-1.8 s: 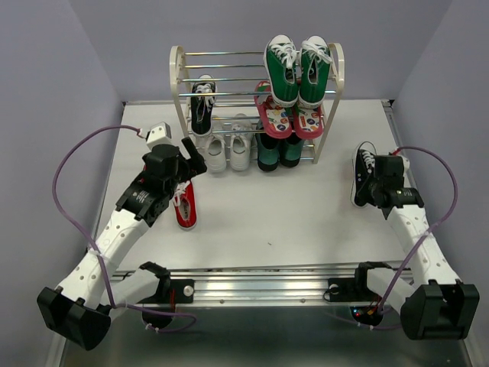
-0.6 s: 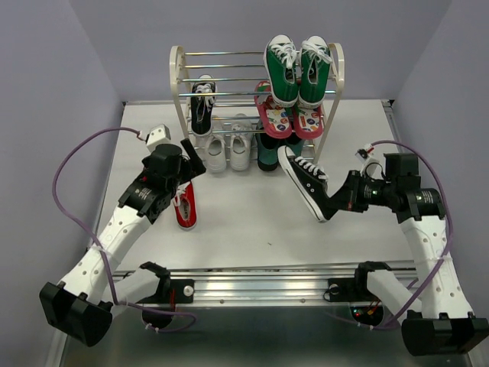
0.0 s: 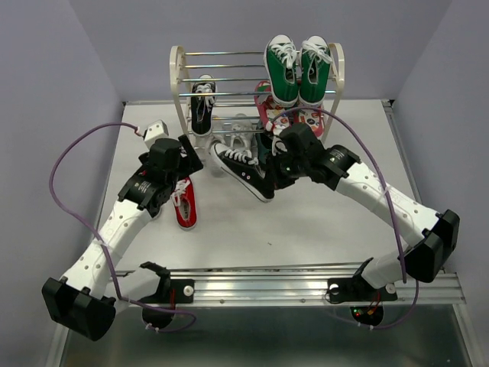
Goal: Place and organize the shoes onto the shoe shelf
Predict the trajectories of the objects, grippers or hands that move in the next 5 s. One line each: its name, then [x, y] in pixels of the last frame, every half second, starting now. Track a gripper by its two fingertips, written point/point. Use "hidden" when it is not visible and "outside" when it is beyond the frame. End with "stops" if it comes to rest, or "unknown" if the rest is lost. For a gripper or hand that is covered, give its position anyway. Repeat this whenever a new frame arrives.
black sneaker: [243, 171] [250, 151] [246, 129] [239, 108] [238, 102] [233, 103] [231, 109] stops
robot's left gripper: [170, 168]/[196, 157] [170, 169]/[195, 158] [171, 169]/[196, 158] [169, 170]/[193, 158] [168, 170]/[193, 159] [168, 170]/[193, 158] [168, 170]/[193, 158] [168, 170]/[192, 158] [161, 181]/[184, 167] [144, 181]/[167, 164] [140, 181]/[163, 163]
robot's right gripper: [261, 186]/[262, 186] [267, 167]/[269, 166] [259, 150]/[261, 150] [247, 130]/[249, 130] [238, 125]/[240, 125] [232, 126]/[234, 126] [231, 121]/[235, 122] [217, 118]/[243, 122] [217, 134]/[245, 130] [195, 192]/[218, 175] [176, 225]/[195, 210]

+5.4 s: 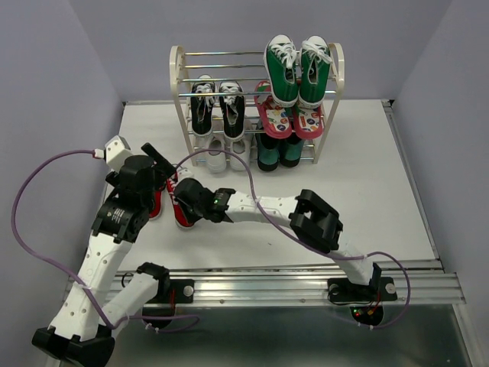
red sneaker: [180, 199] [206, 206] [227, 169] [227, 102] [258, 54] [251, 57] [249, 65] stops
red sneaker: [154, 190] [154, 190] [154, 190] [154, 190] [154, 190] [154, 190] [154, 190] [154, 190] [153, 190] [159, 195] [205, 210]
robot's left gripper: [142, 178]/[165, 160] [147, 175]/[169, 158] [153, 176]/[175, 159] [157, 175]/[179, 158] [159, 175]/[181, 158] [160, 175]/[182, 159] [159, 176]/[181, 159] [153, 181]/[172, 162] [149, 199]/[165, 181] [165, 193]/[165, 193] [215, 206]/[215, 206]
robot's right gripper: [185, 216]/[185, 215] [220, 217]/[220, 217] [248, 190]/[249, 189] [251, 131]/[252, 130] [258, 82]/[258, 81] [256, 80]/[257, 80] [249, 73]/[262, 74] [231, 71]/[265, 69] [274, 98]/[307, 92] [292, 137]/[323, 135] [299, 145]/[330, 146]

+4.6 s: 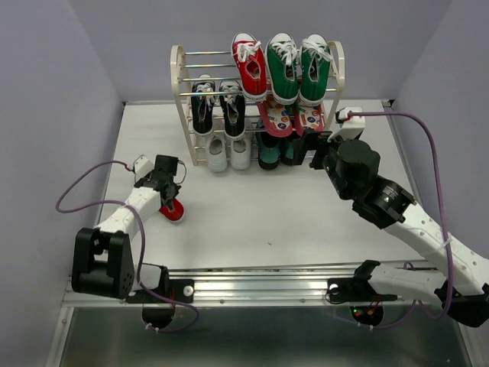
red sneaker: [160, 196] [212, 213] [215, 218] [215, 217] [215, 214] [216, 199] [219, 155] [220, 98] [200, 46] [208, 55] [212, 66]
robot's left gripper: [168, 194]/[168, 194] [219, 210]/[219, 210] [218, 225]/[241, 219] [202, 235]/[228, 229] [212, 236]/[217, 235] [217, 224]/[217, 224] [214, 191]/[214, 191] [220, 137]/[220, 137] [202, 77]/[202, 77] [206, 85]/[206, 85] [200, 76]/[210, 76]
robot's right gripper: [294, 139]/[325, 138] [299, 145]/[330, 146] [299, 147]/[330, 148] [297, 150]/[328, 150] [297, 150]/[327, 150] [300, 151]/[331, 151] [303, 153]/[334, 154] [303, 152]/[335, 153] [299, 146]/[331, 147] stops

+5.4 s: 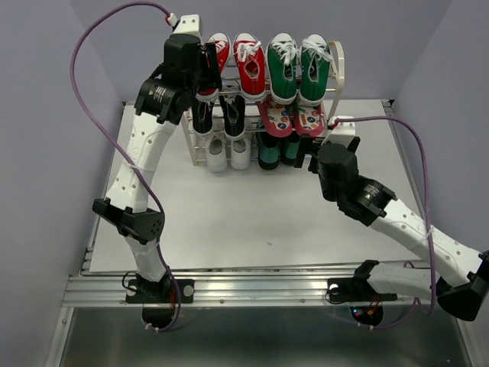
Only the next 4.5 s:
robot's left gripper: [192, 75]/[216, 73] [182, 82]/[214, 79] [187, 86]/[216, 82] [198, 87]/[215, 85] [199, 86]/[216, 83] [201, 85]/[217, 81] [202, 85]/[224, 81] [208, 85]/[226, 81] [194, 98]/[222, 93] [168, 155]/[193, 144]
robot's right gripper: [301, 145]/[333, 146] [299, 145]/[330, 146] [250, 114]/[280, 105] [241, 100]/[272, 92] [244, 96]/[260, 92] [239, 97]/[256, 92] [230, 100]/[244, 95] [249, 110]/[280, 101] [280, 137]/[311, 132] [304, 178]/[333, 179]

